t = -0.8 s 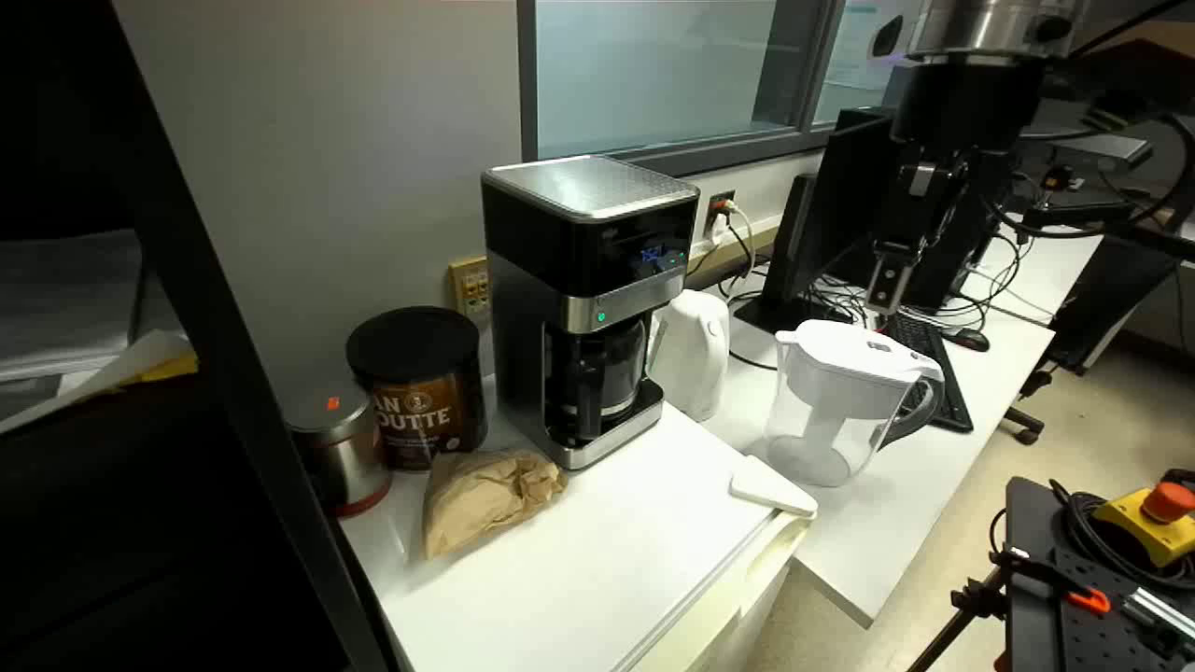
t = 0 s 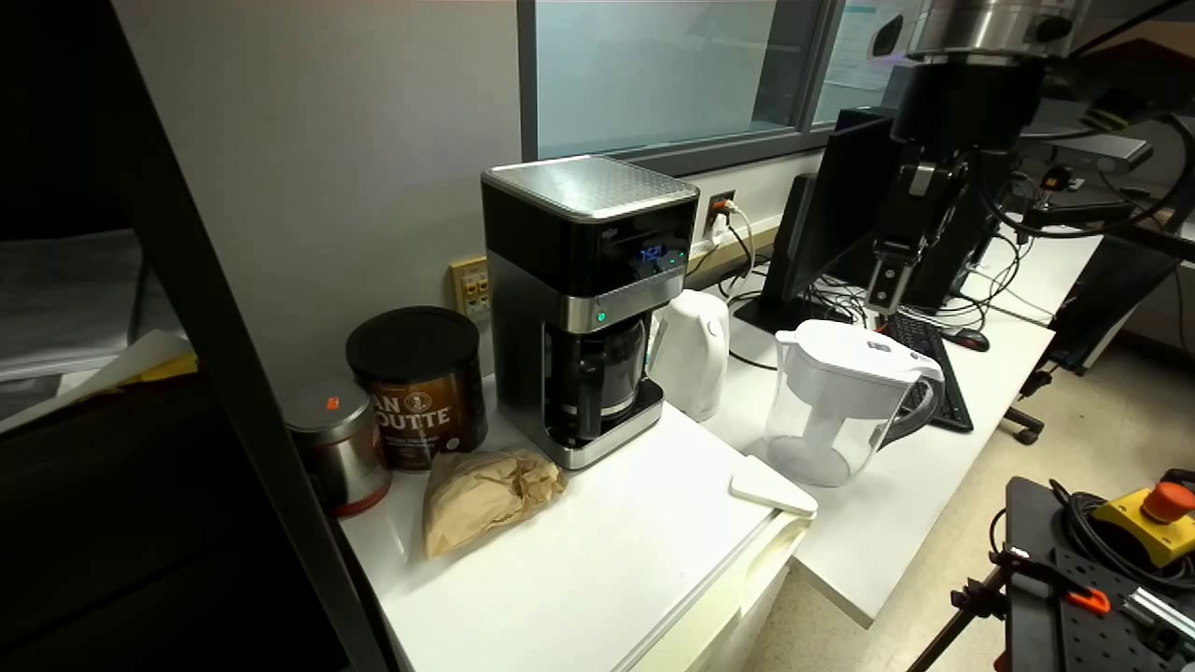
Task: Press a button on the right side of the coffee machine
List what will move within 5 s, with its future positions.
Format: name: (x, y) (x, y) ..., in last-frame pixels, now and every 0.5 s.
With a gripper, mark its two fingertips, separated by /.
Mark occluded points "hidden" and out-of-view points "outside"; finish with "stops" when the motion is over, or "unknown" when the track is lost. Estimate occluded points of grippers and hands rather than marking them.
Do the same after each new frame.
gripper: (898, 286)/(874, 309) (898, 286)/(874, 309) (853, 303)/(831, 345) (795, 322)/(783, 358) (764, 310)/(763, 312) (735, 292)/(735, 293) (705, 284)/(705, 285) (687, 284)/(686, 285) (680, 282)/(680, 283) stops

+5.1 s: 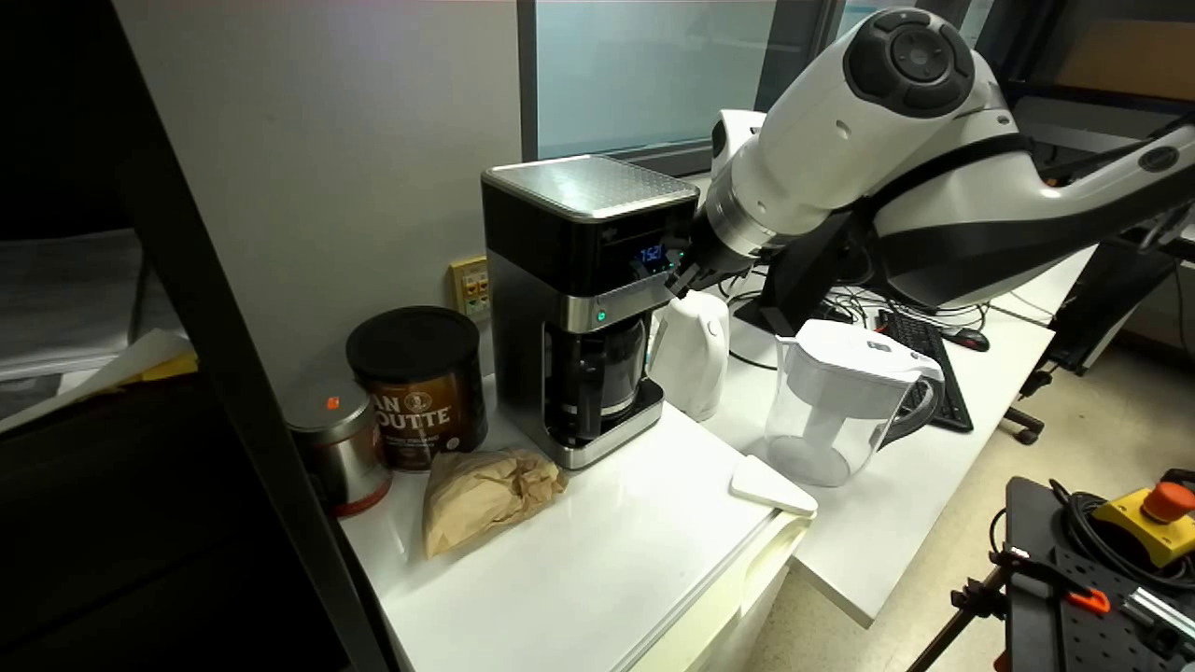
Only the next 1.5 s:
gripper: (675, 283)/(675, 283) (675, 284)/(675, 284) (689, 296)/(688, 297) (726, 301)/(726, 302)

